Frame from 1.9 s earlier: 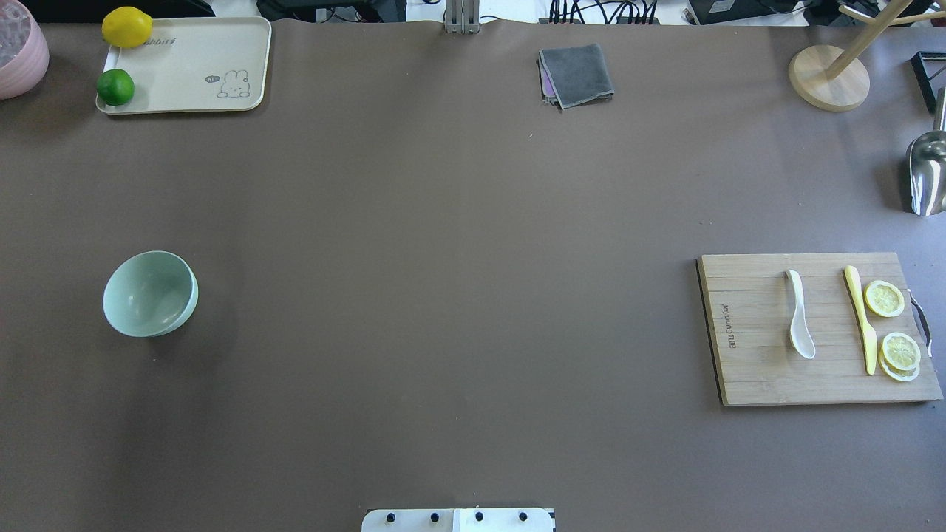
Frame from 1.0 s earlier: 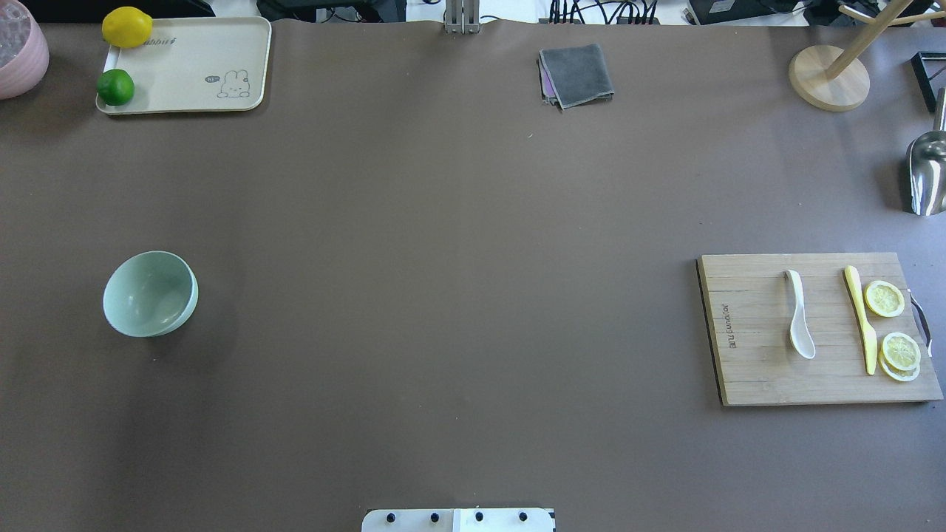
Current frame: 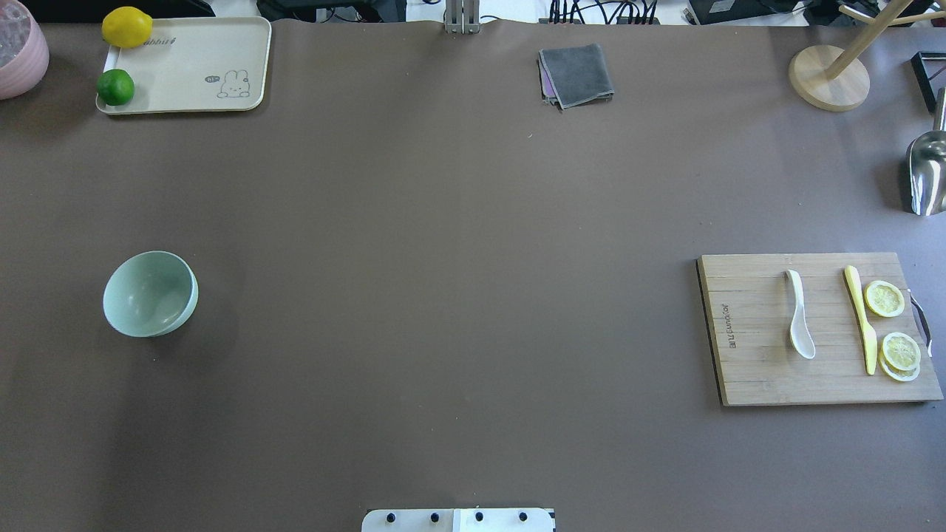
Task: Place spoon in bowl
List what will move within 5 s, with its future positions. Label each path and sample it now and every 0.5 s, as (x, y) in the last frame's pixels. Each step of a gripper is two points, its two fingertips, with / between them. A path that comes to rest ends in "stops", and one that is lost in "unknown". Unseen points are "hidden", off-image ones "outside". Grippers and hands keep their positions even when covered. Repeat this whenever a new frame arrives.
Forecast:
pale green bowl: (151, 294) (151, 294) (151, 294) (151, 294) (151, 294) (151, 294) (151, 294) (170, 295) (247, 268) (377, 275) (457, 290)
robot's left gripper: outside outside outside outside outside/(18, 250) (60, 271)/(109, 281) (98, 290)/(141, 302) (140, 294)/(145, 295) (206, 259)/(209, 260) (338, 277)/(341, 277) (413, 294)/(417, 294)
robot's right gripper: outside outside outside outside outside outside outside outside (925, 217)/outside (839, 230)/(886, 238) (788, 275)/(837, 283)

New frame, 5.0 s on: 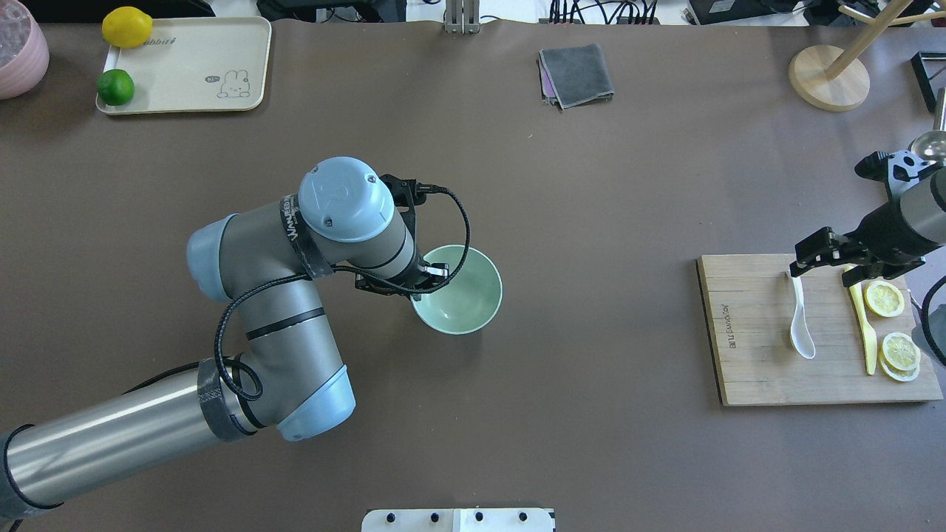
pale green bowl: (457, 290) (463, 302) (466, 307) stops
white soup spoon: (800, 316) (800, 316) (800, 316) (800, 317) (772, 301) (651, 278) (530, 276) (479, 291) (472, 301) stops
robot's left gripper: (413, 294)/(417, 294) (424, 310)/(427, 310) (425, 312)/(428, 312) (411, 310)/(442, 310) (384, 301)/(433, 302) (263, 269)/(313, 282) (166, 236)/(215, 256) (136, 219)/(185, 241) (125, 217)/(176, 238) (85, 196)/(138, 213) outside/(30, 184)
robot's right gripper: (788, 275)/(837, 283) (778, 293)/(827, 301) (773, 294)/(818, 301) (782, 297)/(800, 300) (771, 286)/(781, 288) (653, 247)/(663, 250) (521, 244)/(532, 249) (481, 262)/(491, 266) (522, 237)/(567, 255) (696, 198)/(752, 207) (887, 182)/(940, 180)

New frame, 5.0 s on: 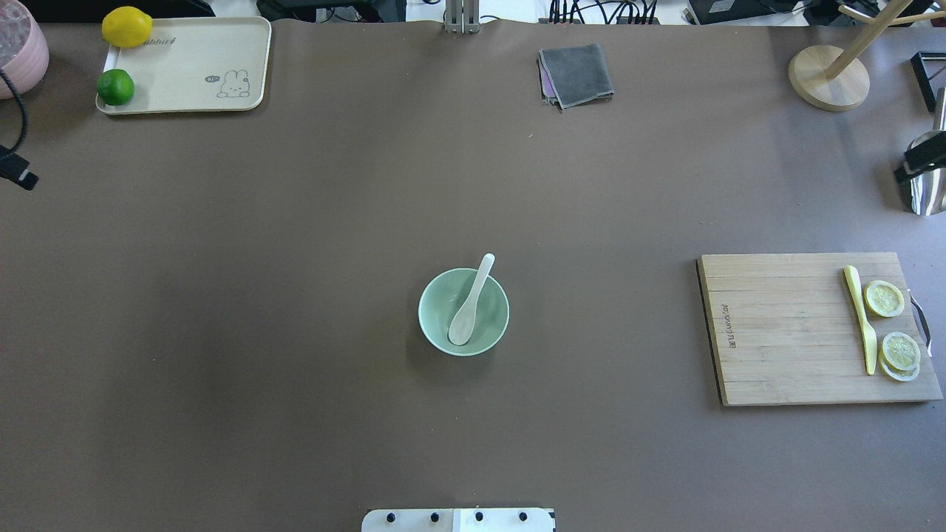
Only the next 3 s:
robot's left gripper: outside/(30, 184) outside outside outside outside stops
robot's right gripper: (887, 182)/(940, 180) outside outside outside outside outside outside

